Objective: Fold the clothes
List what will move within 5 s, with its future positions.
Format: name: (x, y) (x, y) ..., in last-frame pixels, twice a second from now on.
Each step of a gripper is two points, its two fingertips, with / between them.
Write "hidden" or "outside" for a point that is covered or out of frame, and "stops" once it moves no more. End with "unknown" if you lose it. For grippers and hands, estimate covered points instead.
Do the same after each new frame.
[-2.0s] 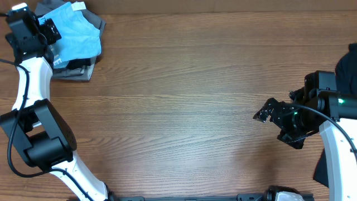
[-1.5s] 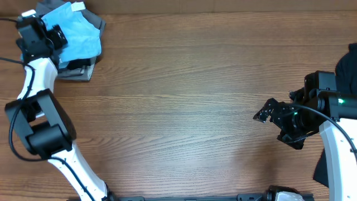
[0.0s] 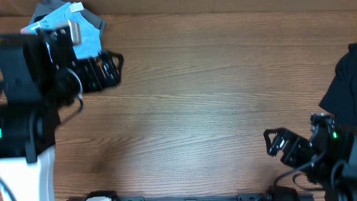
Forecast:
robot's left gripper: (90, 66)/(122, 59) (98, 132)/(131, 135) (100, 141)/(131, 143) (101, 150)/(132, 151) (102, 153)/(132, 154) stops
robot's right gripper: (265, 133)/(292, 145) (266, 142)/(293, 152) (270, 128)/(298, 138) (270, 128)/(298, 138) (271, 126)/(299, 135) (259, 115)/(286, 113) (252, 117)/(281, 109) (251, 117)/(279, 111) (255, 115)/(284, 111) stops

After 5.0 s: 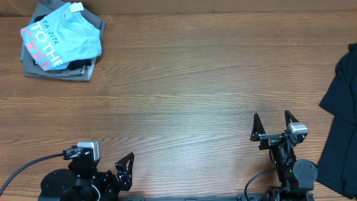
robot's left gripper: (101, 154)/(132, 154) (101, 140)/(133, 148) (108, 116)/(140, 129) (109, 110)/(140, 122) (109, 109)/(140, 120) (103, 114)/(133, 122) stops

